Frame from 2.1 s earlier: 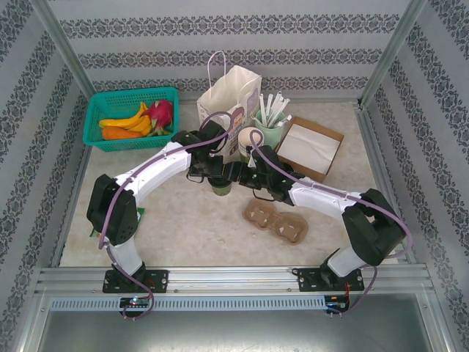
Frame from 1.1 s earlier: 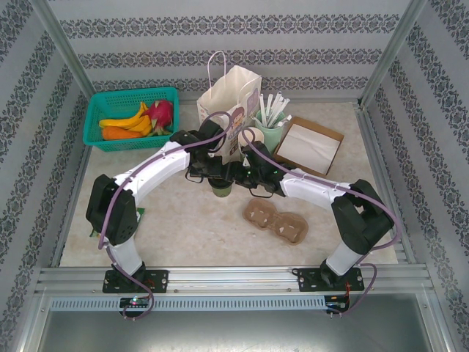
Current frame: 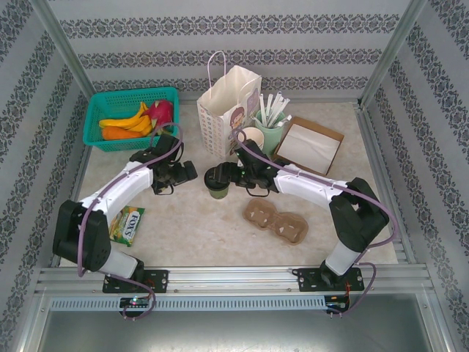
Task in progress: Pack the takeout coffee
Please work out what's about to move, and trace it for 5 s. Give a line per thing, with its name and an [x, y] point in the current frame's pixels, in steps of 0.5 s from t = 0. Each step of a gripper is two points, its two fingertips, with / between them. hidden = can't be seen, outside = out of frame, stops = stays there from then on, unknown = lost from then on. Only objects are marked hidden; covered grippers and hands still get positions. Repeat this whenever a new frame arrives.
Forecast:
green coffee cup with black lid: [217, 183] [215, 185] [215, 185] [216, 185] [217, 185] [217, 184] [218, 183] [228, 186] [255, 186] [285, 185] [303, 171]
robot's left gripper: [166, 186]/[191, 176] [172, 191]/[195, 180] [172, 191]/[195, 180] [173, 191]/[196, 180] [173, 191]/[196, 180] [175, 193]/[198, 182] [176, 194]/[199, 183] [181, 188]/[203, 176] [184, 182]/[205, 171] stops
robot's right gripper: [218, 176]/[236, 180] [212, 180]/[235, 181] [208, 176]/[231, 175] [207, 181]/[230, 179] [208, 184]/[230, 182] [208, 182]/[226, 181] [208, 181]/[226, 180] [220, 183]/[238, 182] [247, 182]/[265, 184] [279, 179]/[297, 186] [301, 163]/[318, 173]

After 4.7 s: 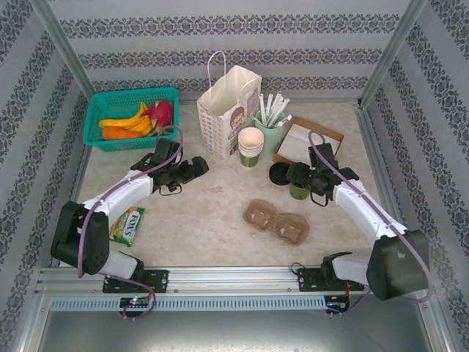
green coffee cup with black lid: [300, 183] [305, 163] [297, 151] [292, 144] stops
white printed paper bag: [229, 114] [229, 114] [229, 114] [229, 114] [229, 114] [229, 114] [229, 114] [229, 114] [228, 116] [217, 126] [190, 143]
cardboard box of white napkins: [309, 148] [310, 139] [314, 132] [316, 128] stops
robot's left gripper: [185, 181]/[205, 170] [184, 180]/[204, 169] [183, 180]/[204, 169] [183, 179]/[204, 168] [182, 178]/[203, 167] [178, 167]/[199, 156] [186, 133]/[206, 120] [203, 117]/[220, 103] [209, 117]/[211, 115] [188, 125]/[188, 124] [169, 147]/[169, 146]
robot's right gripper: [293, 175]/[311, 183] [299, 154]/[316, 163] [287, 137]/[303, 145] [286, 135]/[303, 144] [288, 131]/[309, 142] [297, 135]/[319, 147] [291, 163]/[314, 173] [286, 174]/[309, 183] [286, 178]/[310, 188] [281, 191]/[305, 202] [272, 198]/[294, 207]

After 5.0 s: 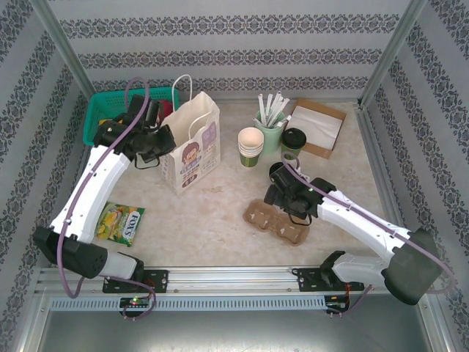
white printed paper bag: [190, 143] [207, 154] [220, 164] [220, 164] [220, 164] [220, 164] [221, 164] [220, 165] [220, 165] [226, 170] [234, 175]
brown cardboard cup carrier: [276, 221] [276, 221] [276, 221] [277, 220] [284, 210] [297, 169] [265, 106] [250, 118] [235, 129] [233, 147] [237, 164]
robot's left gripper: [169, 147]/[169, 147] [184, 169]/[184, 168] [177, 169]/[193, 167] [164, 156]/[189, 153] [164, 141]/[189, 140] [184, 124]/[200, 125] [200, 117]/[200, 117] [202, 118]/[202, 118] [202, 118]/[202, 118] [202, 120]/[202, 120] [209, 124]/[209, 124]
robot's right gripper: [272, 198]/[294, 207] [274, 214]/[287, 221] [273, 220]/[283, 225] [273, 223]/[279, 225] [282, 214]/[283, 214] [298, 167]/[298, 167] [265, 109]/[265, 109] [227, 118]/[227, 118] [226, 129]/[227, 129] [234, 149]/[234, 149] [239, 166]/[240, 166]

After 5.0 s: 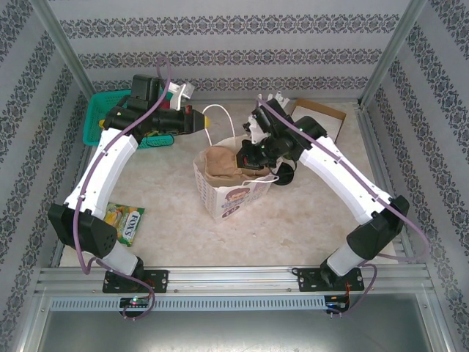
brown cardboard cup carrier: [237, 164] [235, 167] [232, 171] [230, 172] [230, 174] hidden hidden hidden [229, 180] stops
robot's left gripper: [209, 124]/[209, 124] [210, 121]/[210, 121] [209, 114]/[210, 114] [207, 117]/[211, 117] [215, 150]/[226, 172] [239, 160]/[242, 176] [240, 171]/[240, 171] [239, 176]/[239, 177] [232, 166]/[234, 180] [173, 122]/[197, 131] [191, 130]/[205, 136]
robot's right gripper: [239, 166]/[240, 166] [234, 169]/[235, 169] [236, 174]/[236, 174] [234, 177]/[235, 177] [233, 176]/[234, 176] [232, 175]/[233, 175] [231, 178]/[232, 178] [231, 181]/[231, 181] [229, 185]/[229, 185] stops

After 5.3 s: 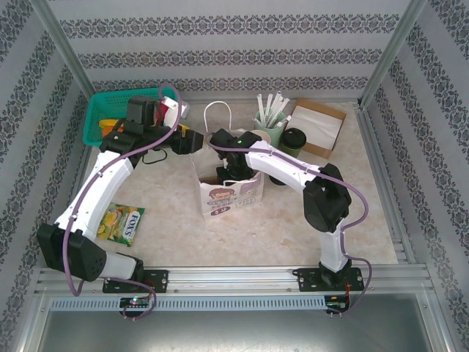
white printed paper bag: [228, 174] [228, 174] [226, 174] [226, 173] [226, 174] [226, 175] [227, 174] [228, 174] [232, 177] [235, 181] [228, 183]
robot's left gripper: [194, 133]/[206, 139] [199, 138]/[208, 143] [204, 145]/[207, 147] [206, 146]/[206, 146] [206, 145]/[206, 146] [206, 145]/[206, 146] [206, 145]/[206, 146] [207, 146]/[207, 146] [207, 146]/[207, 146] [210, 147]/[210, 147] [212, 152]/[212, 152]
robot's right gripper: [229, 189]/[230, 189] [228, 189]/[229, 189] [227, 188]/[228, 188] [228, 190]/[228, 190] [219, 190]/[228, 188] [229, 196]/[230, 196] [231, 201]/[232, 201] [229, 190]/[230, 190] [227, 190]/[232, 188] [211, 167]/[223, 161] [207, 165]/[225, 155]

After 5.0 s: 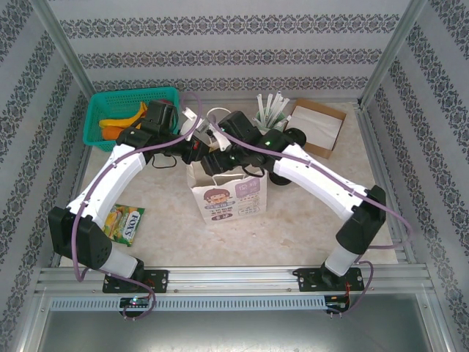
white printed paper bag: [228, 183] [227, 184] [227, 185] [226, 185] [225, 184] [222, 177] [222, 167] [222, 164] [223, 161] stops
robot's left gripper: [212, 152]/[212, 152] [212, 154]/[212, 154] [213, 155]/[213, 155] [213, 155]/[213, 155] [211, 151]/[216, 158] [163, 122]/[191, 128] [130, 149]/[158, 137] [156, 178]/[178, 163] [169, 184]/[191, 170] [170, 182]/[192, 168] [161, 178]/[182, 163]
robot's right gripper: [207, 165]/[224, 156] [225, 147]/[246, 130] [228, 156]/[240, 138] [230, 153]/[234, 146] [234, 151]/[235, 151] [233, 149]/[234, 149] [240, 151]/[241, 151] [240, 150]/[241, 150] [243, 150]/[244, 150] [244, 147]/[245, 147] [240, 147]/[242, 147]

